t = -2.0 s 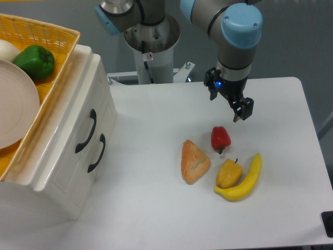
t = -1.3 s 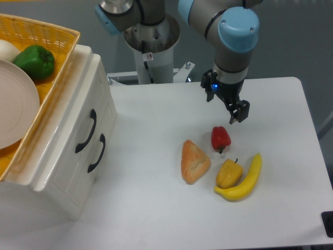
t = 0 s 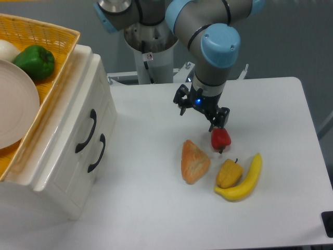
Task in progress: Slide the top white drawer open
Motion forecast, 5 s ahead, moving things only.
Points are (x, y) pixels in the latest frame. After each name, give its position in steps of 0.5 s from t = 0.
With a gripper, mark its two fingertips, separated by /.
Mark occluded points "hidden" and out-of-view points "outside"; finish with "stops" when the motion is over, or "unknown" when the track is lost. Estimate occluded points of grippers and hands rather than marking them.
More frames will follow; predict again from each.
gripper: (210, 128)/(184, 113) (193, 134)/(163, 123) (172, 136)/(142, 128) (149, 138)/(120, 129) (143, 138)/(114, 128) (135, 140)/(106, 128) (130, 139)/(100, 128) (125, 137)/(95, 127) (124, 135)/(94, 125) (122, 136)/(92, 126) (121, 137)/(91, 127)

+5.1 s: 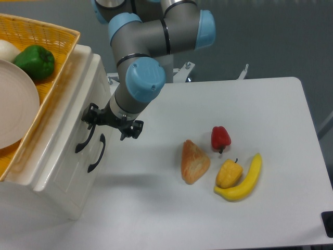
top white drawer: (69, 125) (69, 125) (69, 125) (69, 125) (71, 126) (73, 128) (77, 130) (80, 132) (83, 134) (85, 136) (88, 137)
gripper: (121, 137)/(91, 127) (120, 139)/(90, 129) (118, 141)/(88, 130) (118, 143)/(89, 132) (122, 144)/(93, 133) (127, 146)/(98, 136) (133, 148)/(104, 139) (138, 150)/(109, 141) (145, 153)/(115, 145) (149, 155)/(119, 147) (153, 156)/(122, 148)

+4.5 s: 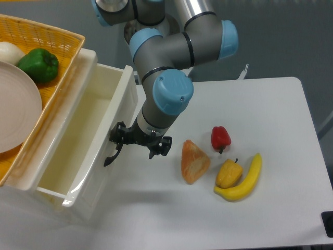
top white drawer: (85, 136) (88, 137) (91, 137) (95, 138) (98, 139) (100, 140) (102, 141) (105, 142) (105, 142) stops
gripper: (149, 155)/(119, 147) (153, 156)/(122, 148) (160, 157)/(130, 148) (167, 158)/(137, 150) (174, 160)/(144, 152) (177, 160)/(147, 152) (183, 162)/(153, 154) (188, 164)/(158, 157) (187, 163)/(157, 156) (182, 162)/(153, 154) (182, 160)/(152, 152)

